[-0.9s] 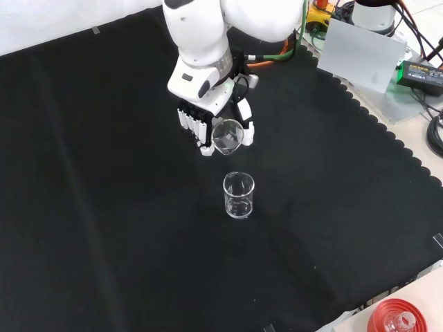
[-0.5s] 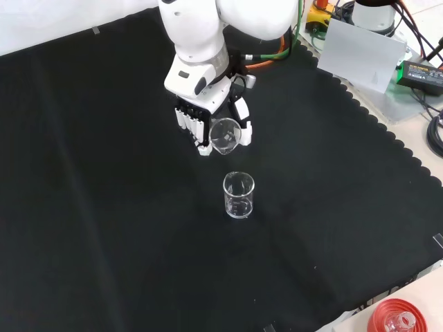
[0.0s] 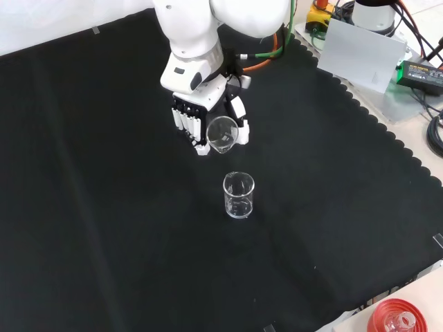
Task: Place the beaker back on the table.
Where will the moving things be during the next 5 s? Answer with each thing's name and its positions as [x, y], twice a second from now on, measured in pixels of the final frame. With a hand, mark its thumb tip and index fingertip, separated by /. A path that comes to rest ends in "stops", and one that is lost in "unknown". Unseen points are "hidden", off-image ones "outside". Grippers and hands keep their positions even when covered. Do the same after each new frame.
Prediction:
clear glass beaker: [222, 133] [213, 131] [209, 135] [204, 139] [202, 144] [203, 151] [202, 153] [202, 155] [203, 158] [204, 161] [203, 163]
robot hand: [242, 141]/[204, 152] [233, 138]/[196, 151] [230, 142]/[193, 154] [226, 145]/[191, 157] [224, 150]/[190, 162] [224, 157]/[190, 169] [225, 160]/[190, 171] [225, 161]/[190, 172] [226, 164]/[191, 175] [227, 166]/[192, 178] [226, 169]/[191, 180]

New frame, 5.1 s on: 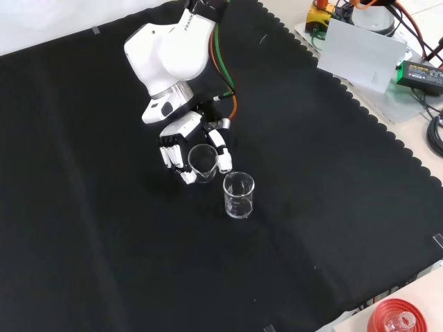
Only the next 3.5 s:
robot hand: [226, 169]/[191, 181] [226, 173]/[192, 184] [225, 173]/[191, 183] [224, 169]/[190, 179] [218, 166]/[182, 177] [216, 164]/[174, 176] [216, 151]/[169, 163] [216, 136]/[165, 147]

